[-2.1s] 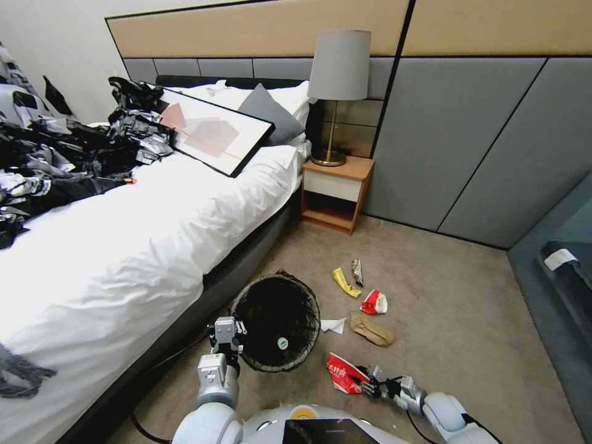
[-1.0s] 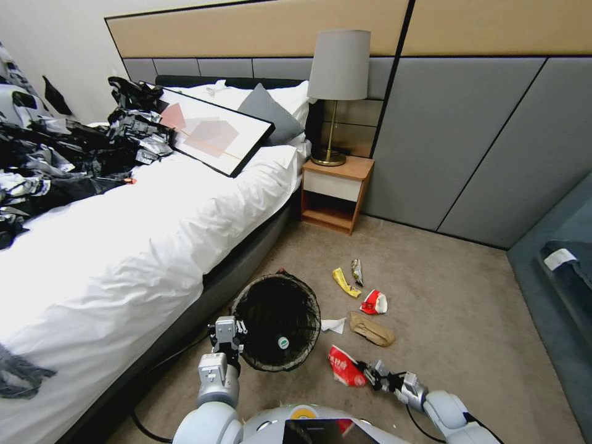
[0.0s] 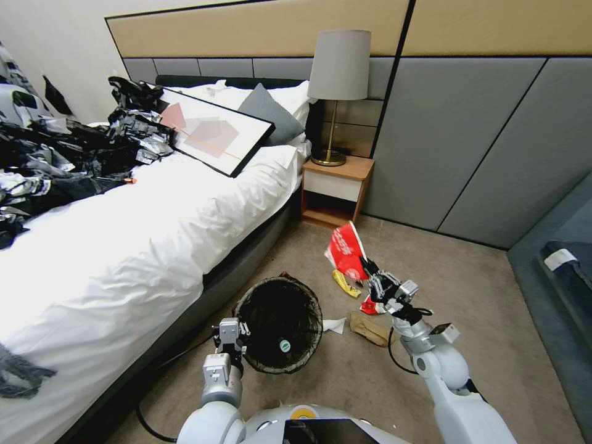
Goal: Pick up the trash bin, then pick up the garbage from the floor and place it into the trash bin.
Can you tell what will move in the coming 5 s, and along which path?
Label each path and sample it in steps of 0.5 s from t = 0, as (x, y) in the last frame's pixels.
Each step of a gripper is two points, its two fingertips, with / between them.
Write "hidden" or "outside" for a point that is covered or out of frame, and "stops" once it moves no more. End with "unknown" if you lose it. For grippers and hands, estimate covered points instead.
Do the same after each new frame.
large flattened red paper cup: (347, 253) (298, 271) (282, 298) (283, 309) (288, 318) (281, 318) (277, 317) (274, 316) (273, 314) stops
robot's right gripper: (360, 257)/(360, 257) (311, 273)/(311, 274) (292, 305)/(292, 305) (295, 313)/(295, 313) (301, 307)/(293, 317) (308, 300)/(288, 327) (345, 262)/(311, 285) (405, 263)/(361, 271) (415, 287)/(371, 289) (418, 276)/(379, 278) (398, 275)/(367, 283)

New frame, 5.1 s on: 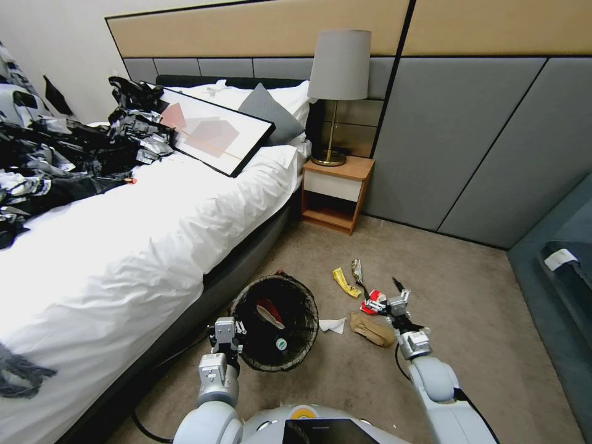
crumpled brown paper bag: (371, 330) (371, 330) (371, 330) (369, 329) (366, 326) (362, 327) (359, 328) (361, 317) (362, 287) (338, 263) (311, 269)
robot's right gripper: (395, 277)/(365, 285) (373, 305)/(353, 319) (373, 326)/(359, 344) (381, 327)/(365, 341) (374, 324)/(362, 333) (369, 326)/(366, 328) (367, 327)/(366, 327) (368, 322)/(367, 323) (374, 289)/(373, 289) (352, 254)/(350, 254) (301, 275)/(299, 276)

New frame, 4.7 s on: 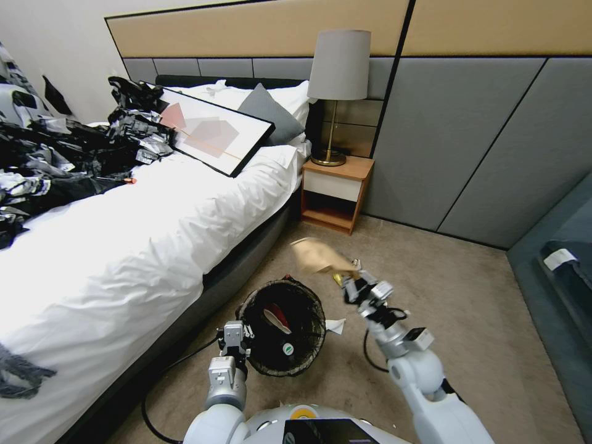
crumpled brown paper bag: (322, 257) (304, 276) (287, 295) (269, 314) (275, 315) (283, 316) (285, 318) (283, 320) (280, 321) (275, 314) (276, 315)
robot's left gripper: (244, 313)/(244, 313) (248, 313)/(248, 313) (248, 313)/(248, 313) (247, 313)/(248, 313) (247, 312)/(247, 312) (247, 312)/(247, 312) (247, 312)/(247, 312) (246, 313)/(247, 313) (239, 312)/(239, 312) (233, 307)/(233, 307) (233, 308)/(233, 308)
robot's right gripper: (333, 256)/(331, 257) (288, 284)/(287, 286) (282, 297)/(281, 298) (282, 308)/(281, 309) (289, 306)/(279, 317) (301, 302)/(278, 327) (304, 301)/(280, 327) (321, 273)/(290, 300) (386, 267)/(345, 278) (406, 283)/(364, 286) (402, 277)/(362, 281)

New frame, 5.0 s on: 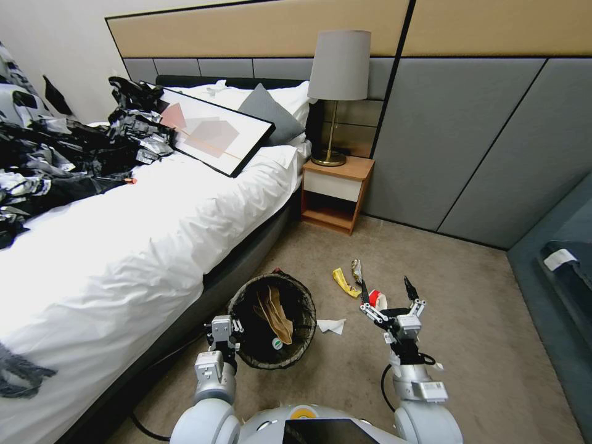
black-lined trash bin: (272, 321) (270, 321) (269, 321) (271, 324) (271, 325) (272, 327) (273, 328) (274, 328) (275, 329) (278, 329) (281, 331)
crumpled brown paper bag: (276, 315) (274, 315) (272, 315) (275, 318) (275, 320) (275, 321) (275, 322) (277, 322) (279, 323) (282, 324) (284, 325)
white tissue: (331, 326) (331, 326) (331, 326) (331, 326) (330, 326) (330, 326) (330, 324) (331, 322) (333, 319) (337, 281) (312, 267)
robot's left gripper: (233, 308)/(233, 308) (232, 307)/(232, 307) (230, 309)/(230, 309) (233, 311)/(233, 311) (233, 312)/(234, 312) (234, 313)/(234, 313) (234, 315)/(235, 315) (237, 315)/(237, 315) (238, 315)/(238, 315) (240, 315)/(241, 315) (244, 316)/(245, 316)
robot's right gripper: (402, 277)/(362, 281) (376, 263)/(346, 273) (348, 288)/(330, 305) (340, 311)/(328, 331) (340, 318)/(329, 337) (339, 321)/(330, 334) (335, 323)/(329, 330) (334, 325)/(334, 325) (335, 321)/(335, 321) (339, 276)/(339, 276) (315, 261)/(315, 261)

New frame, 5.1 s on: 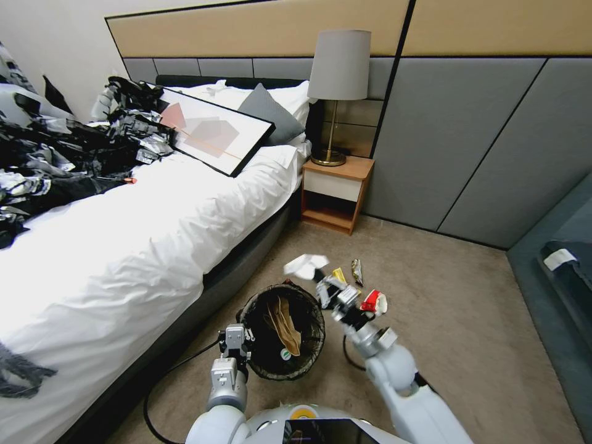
white tissue: (305, 265) (281, 304) (278, 316) (281, 311) (281, 313) (280, 316) (283, 332) (284, 349) (285, 349) (280, 349) (278, 347)
robot's right gripper: (302, 269)/(301, 269) (277, 309)/(277, 309) (280, 317)/(280, 317) (288, 311)/(281, 318) (297, 305)/(278, 326) (303, 301)/(280, 327) (312, 293)/(286, 320) (325, 281)/(296, 309) (326, 283)/(297, 308) (367, 277)/(330, 294) (414, 295)/(372, 297)

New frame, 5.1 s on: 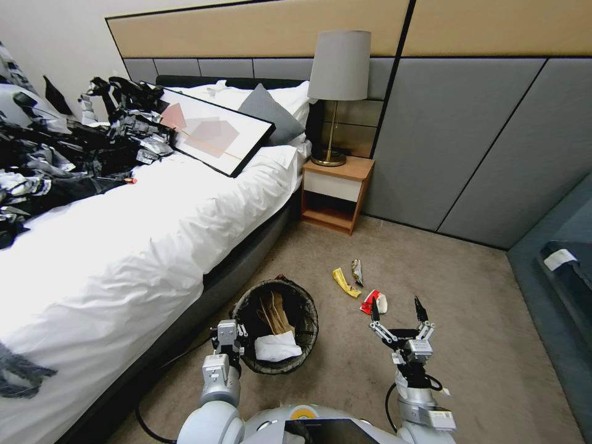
robot's right gripper: (413, 297)/(372, 298) (416, 298)/(376, 298) (421, 294)/(380, 294) (429, 292)/(386, 291) (427, 290)/(385, 289) (427, 290)/(385, 290) (427, 290)/(385, 290) (429, 287)/(386, 288) (428, 288)/(387, 288) (404, 306)/(375, 304) (396, 325)/(370, 323)

